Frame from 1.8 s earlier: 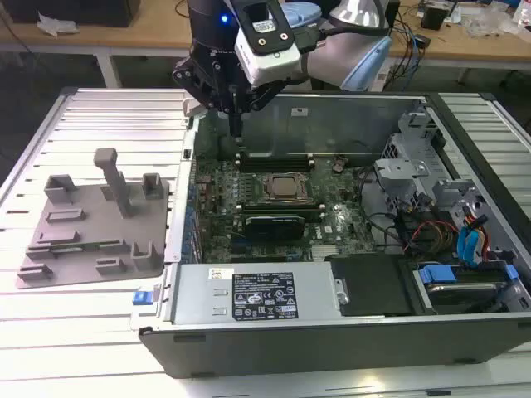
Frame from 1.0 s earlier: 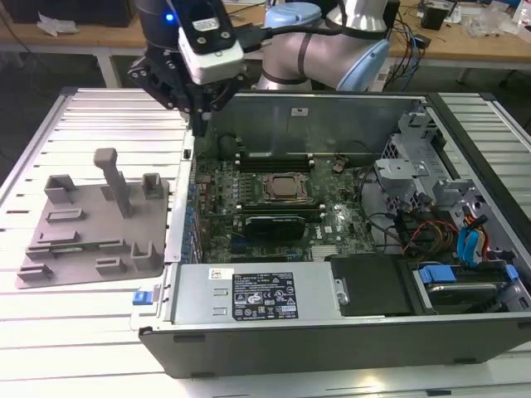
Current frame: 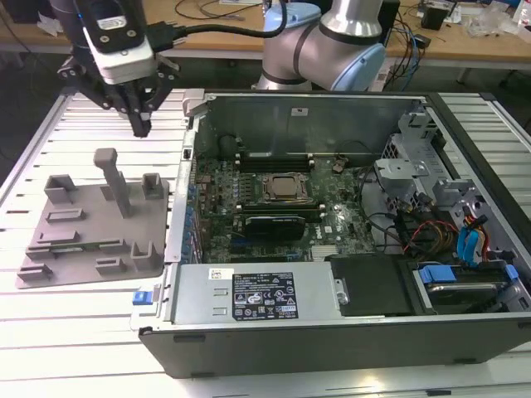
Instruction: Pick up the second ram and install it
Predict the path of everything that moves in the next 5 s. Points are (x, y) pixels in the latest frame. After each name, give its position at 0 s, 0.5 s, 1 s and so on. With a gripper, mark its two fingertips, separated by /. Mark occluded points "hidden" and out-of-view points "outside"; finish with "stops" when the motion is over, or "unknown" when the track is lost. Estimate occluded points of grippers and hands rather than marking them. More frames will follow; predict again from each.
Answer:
gripper: (135, 145)/(135, 145) (112, 146)/(112, 146) (92, 146)/(92, 146) (72, 147)/(72, 147) (52, 147)/(52, 147) (35, 147)/(35, 147) (23, 148)/(23, 148) (7, 148)/(7, 148) outside outside outside

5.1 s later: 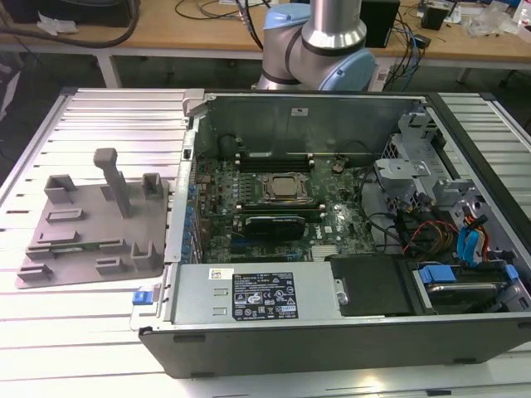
gripper: outside (18, 153)/(18, 153) (20, 158)/(20, 158) (20, 158)/(20, 158) (20, 158)/(20, 158) (18, 158)/(18, 158) (17, 158)/(17, 158) stops

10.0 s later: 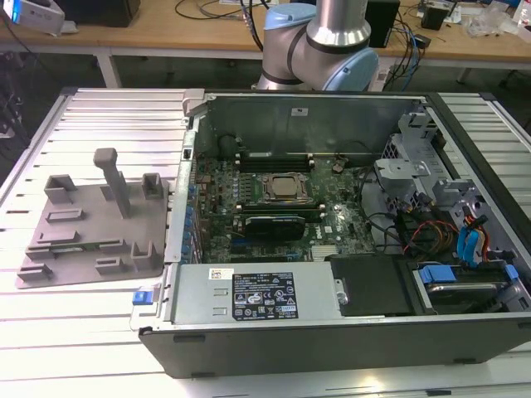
gripper: (11, 160)/(11, 160) (13, 161)/(13, 161) (16, 156)/(10, 167) (18, 159)/(12, 170) (20, 164)/(15, 175) (24, 171)/(18, 181) (26, 175)/(21, 186) (28, 181)/(23, 191) (30, 187)/(25, 198) (31, 193)/(26, 204) (32, 199)/(27, 210)

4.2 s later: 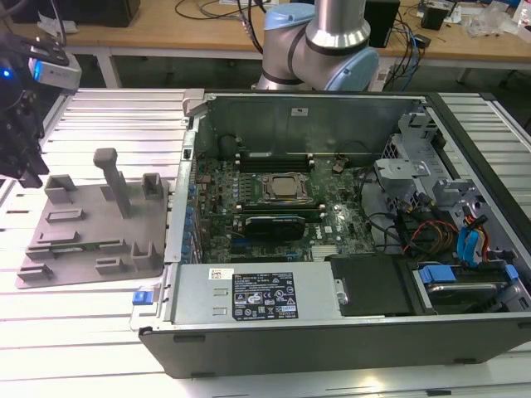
gripper: (31, 189)/(25, 200) (32, 196)/(27, 207) (33, 200)/(28, 211) (34, 204)/(29, 215) (36, 207)/(31, 218) (38, 211)/(33, 222) (39, 214)/(34, 225) (40, 216)/(36, 227) (42, 220)/(37, 230) (44, 224)/(39, 235) (47, 229)/(43, 239)

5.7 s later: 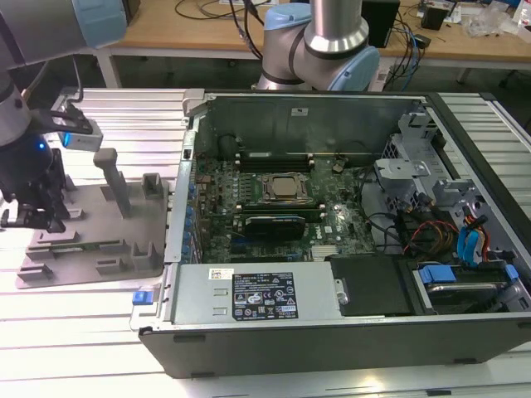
green RAM stick: (76, 247) (76, 247) (76, 247) (76, 247) (76, 247) (76, 247) (76, 246) (75, 246) (75, 245) (73, 242) (69, 237)
gripper: (52, 235)/(48, 246) (55, 242)/(52, 252) (57, 250)/(54, 260) (61, 257)/(59, 267) (63, 259)/(61, 269) (62, 264)/(62, 265) (62, 264)/(62, 265) (62, 264)/(62, 265) (62, 264)/(62, 265) (60, 260)/(59, 261) (57, 255)/(56, 256)

